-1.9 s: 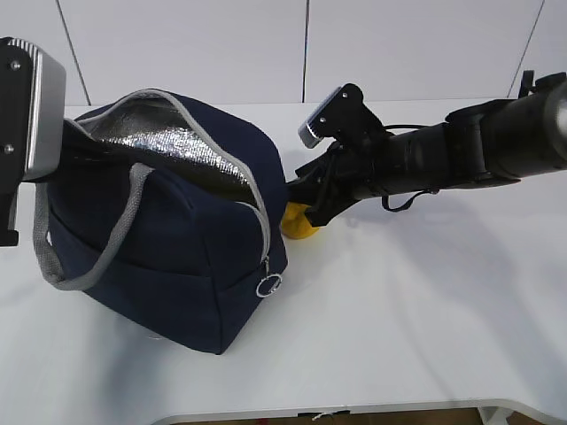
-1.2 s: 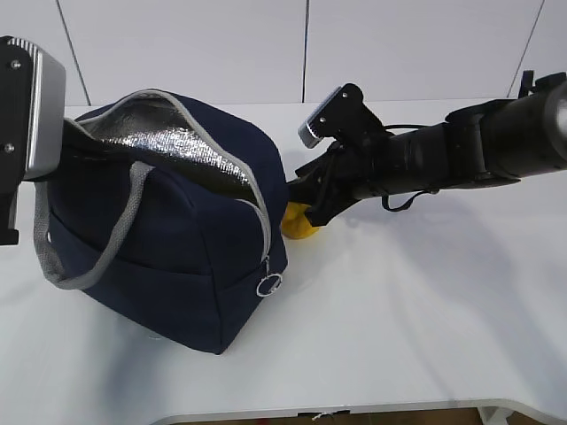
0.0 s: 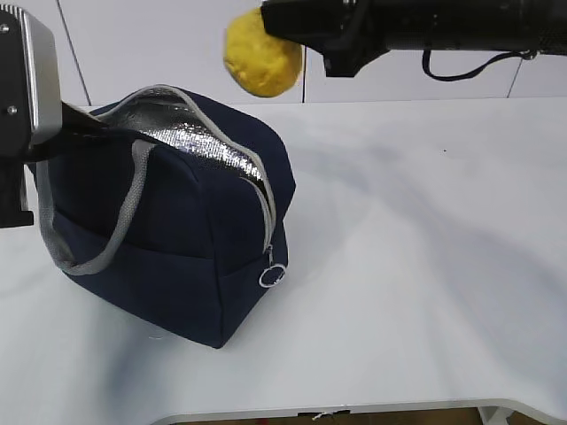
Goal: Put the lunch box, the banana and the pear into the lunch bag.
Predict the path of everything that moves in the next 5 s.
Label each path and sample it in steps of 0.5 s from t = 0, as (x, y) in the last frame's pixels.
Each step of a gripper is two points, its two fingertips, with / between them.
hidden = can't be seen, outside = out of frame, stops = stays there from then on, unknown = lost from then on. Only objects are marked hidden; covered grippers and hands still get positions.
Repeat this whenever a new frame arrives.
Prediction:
yellow pear: (263, 53) (211, 70) (173, 100) (180, 162) (188, 174) (197, 182) (205, 190) (206, 191) (206, 191) (206, 191) hidden
robot's right gripper: (262, 19)/(278, 1) (196, 20)/outside (161, 68)/(175, 47) (146, 163)/(153, 138) (143, 182)/(155, 140) (164, 177)/(179, 135) (216, 122)/(239, 91) (231, 111)/(260, 93) (239, 92)/(266, 86) (227, 109)/(253, 105) (227, 117)/(245, 115)

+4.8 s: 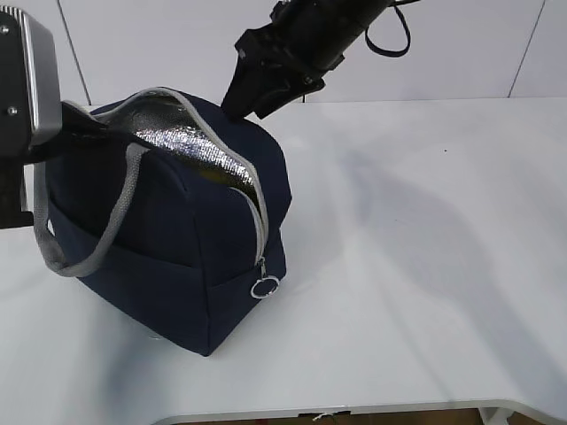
navy lunch bag with grey zipper: (169, 215) (170, 215) (169, 215) (170, 214) (215, 196) (286, 187) (307, 190) (307, 196) (304, 198) stops
robot's left gripper: (106, 133)/(106, 133) (104, 130)/(104, 130) (103, 129)/(103, 129) (100, 126)/(100, 126) (158, 97)/(158, 97) (239, 92)/(239, 92) (255, 91)/(255, 91) (250, 57)/(248, 104) outside/(196, 13) outside outside/(233, 63)
robot's right gripper: (225, 115)/(250, 111) (229, 124)/(244, 122) (226, 122)/(240, 121) (233, 122)/(234, 121) (282, 96)/(283, 95) (364, 88)/(365, 88) (387, 111)/(389, 111) (377, 108)/(379, 107) (368, 96)/(369, 96) (366, 102)/(368, 102) (365, 100)/(367, 100)

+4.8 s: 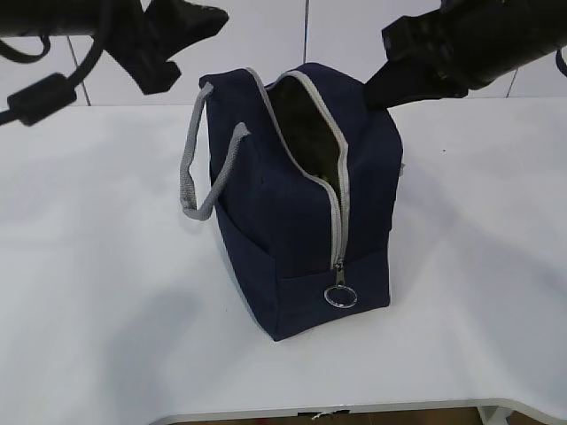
yellow pear: hidden (316, 200) (316, 200) (297, 211) (294, 212) (295, 212) (295, 212) (292, 210) (274, 193) (265, 184) hidden
navy lunch bag with grey zipper: (301, 199) (301, 199) (300, 200) (285, 202) (284, 203) (284, 203) (284, 203) (280, 200) (268, 177) (262, 168) (261, 170)
robot's left gripper: outside/(223, 15) (195, 137)/(175, 182) (169, 125)/(193, 149) (237, 175)/(267, 178) (182, 185)/(214, 190) (191, 194)/(224, 196) (211, 209)/(244, 209) (229, 192)/(230, 192) (204, 144)/(205, 145) (196, 129)/(196, 129) (198, 141)/(198, 141)
robot's right gripper: (365, 100)/(367, 100) (364, 100)/(365, 100) (362, 105)/(364, 105) (322, 106)/(324, 106) (328, 106)/(330, 105) (328, 105)/(329, 104) (328, 103)/(329, 103) (328, 100)/(329, 99) (330, 80)/(331, 80) (331, 83)/(332, 83) (310, 82)/(340, 82)

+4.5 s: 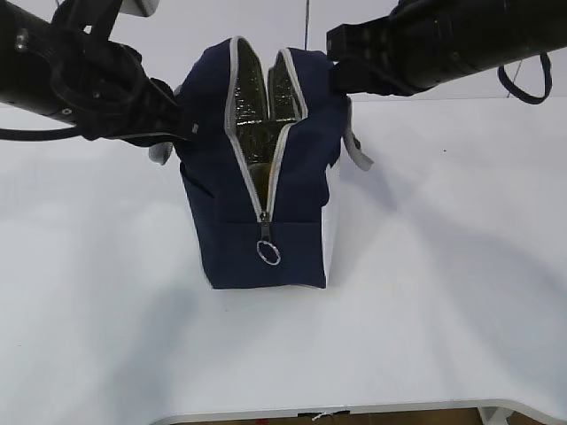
navy lunch bag with grey zipper: (262, 168) (261, 170) (259, 172) (258, 174) (258, 174) (258, 174) (258, 174) (261, 177) (269, 181) stops
robot's left gripper: (196, 129)/(196, 129) (198, 140)/(198, 140) (198, 143)/(198, 144) (198, 144)/(198, 144) (198, 144)/(198, 144) (198, 143)/(198, 144) (198, 146)/(198, 146) (202, 151)/(202, 151) (218, 158)/(218, 159) (228, 152)/(228, 152) (225, 159)/(225, 159)
robot's right gripper: (330, 84)/(332, 84) (311, 82)/(339, 82) (320, 47)/(356, 41) (338, 138)/(368, 121) (350, 260)/(372, 226) (331, 314)/(341, 255) (296, 328)/(304, 277) (286, 327)/(293, 283) (279, 311)/(287, 272) (277, 312)/(285, 274) (275, 303)/(284, 271)

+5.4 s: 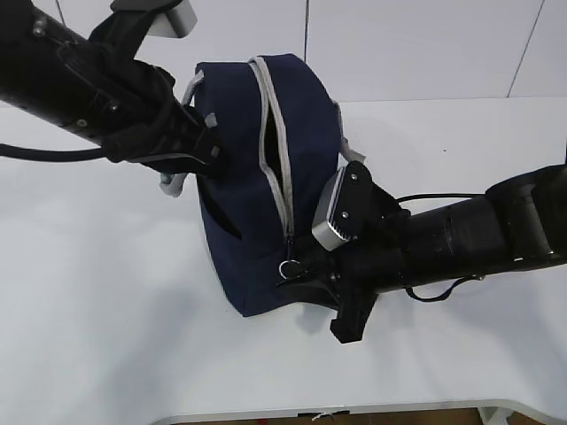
robot's left gripper: (230, 167)/(230, 167) (230, 167)/(230, 168) (230, 167)/(230, 167) (235, 165)/(235, 165) (237, 165)/(237, 165) (237, 165)/(237, 165) (234, 163)/(240, 165) (212, 143)/(243, 151) (214, 146)/(247, 155) (216, 178)/(251, 188) (228, 198)/(263, 208)
robot's right gripper: (278, 297)/(283, 276) (280, 287)/(281, 286) (285, 285)/(286, 284) (300, 283)/(301, 281) (303, 282)/(304, 281) (310, 273)/(310, 271) (317, 250)/(318, 249) (318, 253)/(319, 252) (317, 254)/(318, 253) (316, 253)/(317, 252) (310, 237)/(310, 236)

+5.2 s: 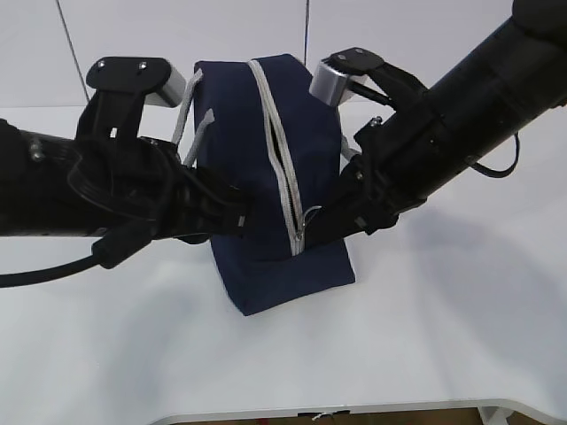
navy lunch bag with grey zipper: (272, 184) (271, 184) (270, 185) (270, 186) (271, 187) (272, 189) (272, 188) (277, 191) (282, 195) (281, 198) (281, 202)
robot's left gripper: (237, 201)/(253, 205) (244, 201)/(245, 201) (244, 201)/(245, 201) (246, 206)/(246, 206) (247, 208)/(247, 208) (248, 211)/(248, 211) (248, 213)/(248, 213) (250, 228)/(250, 228) (249, 235)/(249, 235) (247, 241)/(247, 241) (243, 240)/(243, 240)
robot's right gripper: (310, 239)/(311, 237) (310, 239)/(311, 238) (300, 196)/(301, 195) (295, 145)/(296, 145) (279, 97)/(280, 97) (266, 61)/(267, 61) (248, 25)/(249, 25) (265, 39)/(266, 39) (278, 44)/(279, 44) (276, 46)/(277, 46) (285, 66)/(286, 65)

